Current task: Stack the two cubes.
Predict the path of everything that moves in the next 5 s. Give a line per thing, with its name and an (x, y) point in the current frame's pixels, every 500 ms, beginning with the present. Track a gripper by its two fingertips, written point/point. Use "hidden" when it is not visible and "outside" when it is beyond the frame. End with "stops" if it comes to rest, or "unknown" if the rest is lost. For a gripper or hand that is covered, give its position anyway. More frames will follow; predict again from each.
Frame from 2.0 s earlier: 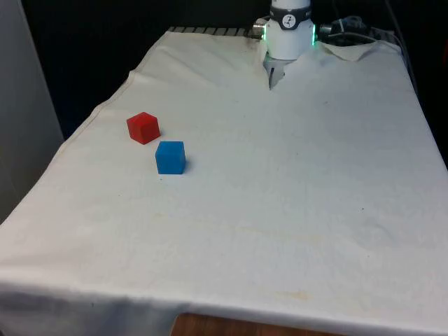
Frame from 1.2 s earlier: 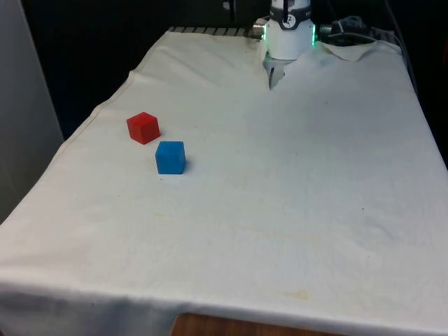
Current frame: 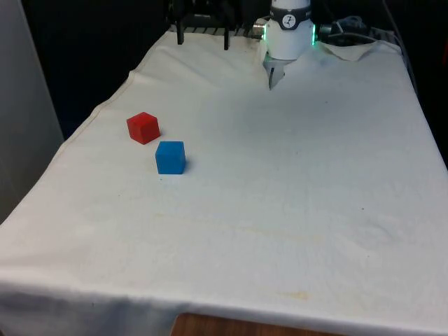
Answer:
red cube: (143, 128) (143, 128) (143, 128) (143, 128) (143, 128) (143, 128) (143, 128) (143, 128) (138, 126) (134, 121) (133, 107)
black robot gripper: (181, 43)/(226, 48) (160, 52)/(204, 57) (148, 67)/(190, 74) (140, 81)/(179, 89) (133, 90)/(169, 101) (126, 100)/(160, 113) (123, 110)/(155, 124) (123, 117)/(153, 131) (130, 120)/(146, 133) (125, 113)/(142, 127) (125, 99)/(142, 113)

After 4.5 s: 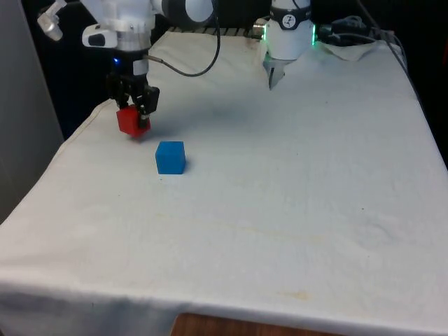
red cube: (134, 121) (133, 107) (132, 94) (139, 88) (150, 82) (167, 96) (173, 109) (170, 118) (167, 128) (168, 134) (168, 136)
black robot gripper: (125, 113)/(142, 127) (125, 99)/(142, 113) (125, 85)/(143, 99) (129, 80)/(150, 94) (139, 74)/(161, 89) (156, 87)/(179, 103) (163, 100)/(185, 116) (161, 109)/(181, 125) (159, 118)/(178, 135) (159, 124)/(177, 142) (160, 127)/(178, 145)

